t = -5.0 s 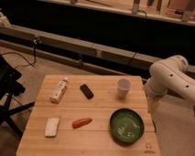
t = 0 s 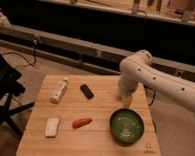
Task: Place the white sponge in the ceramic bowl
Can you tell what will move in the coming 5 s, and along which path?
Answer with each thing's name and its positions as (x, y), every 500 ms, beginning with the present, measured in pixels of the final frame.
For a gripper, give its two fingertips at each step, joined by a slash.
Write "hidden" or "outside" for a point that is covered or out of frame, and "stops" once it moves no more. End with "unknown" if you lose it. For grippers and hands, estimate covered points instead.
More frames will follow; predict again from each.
robot's right gripper: (126, 106)/(120, 86) (121, 106)/(114, 86) (118, 107)/(111, 87) (114, 107)/(106, 87) (110, 106)/(100, 87) (97, 104)/(81, 89) (85, 109)/(64, 98) (72, 116)/(50, 107) (74, 116)/(52, 108) (69, 118)/(47, 110) (67, 119)/(45, 112)

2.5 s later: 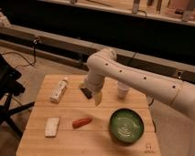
robot's right gripper: (97, 104)/(81, 89) (85, 109)/(64, 98) (72, 116)/(50, 107) (74, 116)/(52, 108) (69, 118)/(47, 110) (67, 119)/(45, 112) (67, 120)/(45, 114) (66, 121)/(44, 116) (66, 122)/(44, 118) (66, 123)/(44, 120) (66, 124)/(44, 121)

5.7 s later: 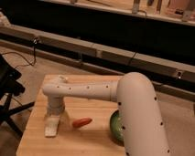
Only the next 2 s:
robot's right gripper: (67, 125)/(45, 121) (67, 125)/(46, 121) (65, 125)/(44, 123) (64, 126)/(42, 124) (59, 129)/(43, 128)

